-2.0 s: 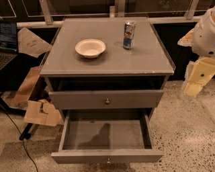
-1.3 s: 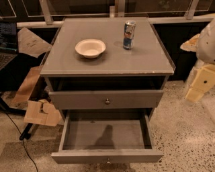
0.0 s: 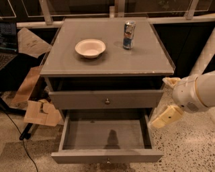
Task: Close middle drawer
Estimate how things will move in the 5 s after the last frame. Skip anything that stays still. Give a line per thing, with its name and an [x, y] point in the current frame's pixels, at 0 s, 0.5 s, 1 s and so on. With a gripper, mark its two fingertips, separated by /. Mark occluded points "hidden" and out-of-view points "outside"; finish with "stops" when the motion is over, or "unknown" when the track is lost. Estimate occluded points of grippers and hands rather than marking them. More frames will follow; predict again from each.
robot gripper: [163, 80]/[150, 126] [153, 87]/[141, 131] [151, 89]/[138, 133] [153, 93]/[140, 138] [157, 107]/[143, 153] [154, 118]/[142, 162] [149, 125]/[139, 167] [143, 130]/[135, 165] [138, 138]/[133, 156] [136, 144]/[135, 148] [136, 146]/[135, 148]

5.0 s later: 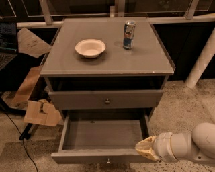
gray wooden drawer with knob: [107, 135] [107, 135] [107, 135] [107, 135] [107, 135] [107, 134] [107, 133] [107, 130] [107, 124] [107, 120] [107, 119]
robot gripper: [136, 146]/[135, 148] [139, 151]/[138, 153] [142, 156]/[141, 158] [142, 159]/[142, 161] [142, 161]/[142, 163] [142, 160]/[141, 162] [141, 158]/[141, 160] [141, 154]/[141, 156] [141, 152]/[140, 154] [140, 150]/[140, 152] [139, 144]/[139, 146]

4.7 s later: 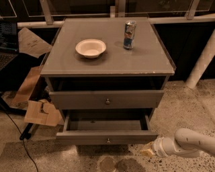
gray wooden drawer with knob: [107, 120] [107, 119] [107, 117] [107, 115] [107, 113] [107, 109] [107, 108] stops
robot gripper: [140, 150]/[140, 152] [139, 141]/[139, 143] [139, 136]/[139, 138] [139, 134]/[139, 136] [138, 131]/[138, 133] [137, 127]/[137, 129] [137, 122]/[135, 127] [137, 120]/[133, 129] [138, 120]/[132, 135] [139, 120]/[132, 136] [139, 120]/[132, 137]

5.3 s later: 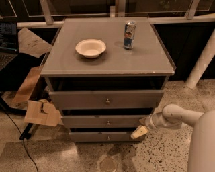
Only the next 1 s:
robot gripper: [139, 120]/[132, 137] [142, 123]/[134, 142] [151, 134]/[140, 157]

